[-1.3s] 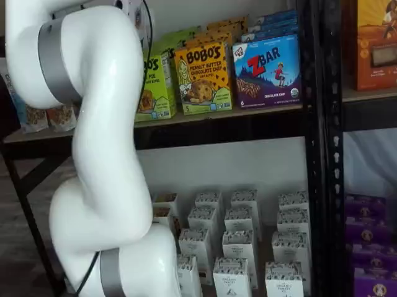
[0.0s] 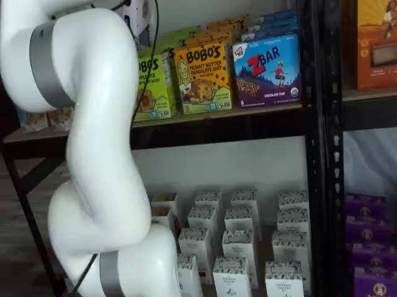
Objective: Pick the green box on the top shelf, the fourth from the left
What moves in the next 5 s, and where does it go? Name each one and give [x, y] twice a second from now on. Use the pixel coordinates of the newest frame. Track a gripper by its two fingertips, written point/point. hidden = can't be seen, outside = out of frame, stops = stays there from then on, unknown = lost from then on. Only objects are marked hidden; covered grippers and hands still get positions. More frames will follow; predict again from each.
robot gripper: [117, 67]/[132, 62] [123, 68]/[138, 62] [128, 69]/[143, 63] [132, 69]/[145, 63] [134, 70]/[145, 63] [135, 70]/[145, 63] [136, 70]/[144, 64] [137, 70]/[143, 65] [138, 69]/[143, 66] [137, 69]/[142, 65] [135, 68]/[140, 64]

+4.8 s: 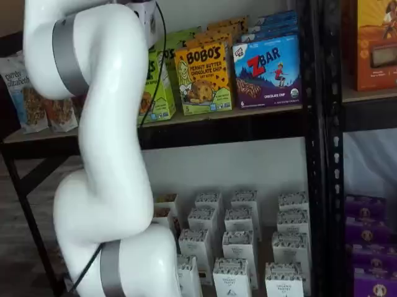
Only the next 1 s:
green Bobo's apple pie box: [150, 88] [143, 89] [137, 94]
robot gripper: [137, 69]/[142, 65] [131, 67]/[136, 63] [125, 71]/[130, 68]

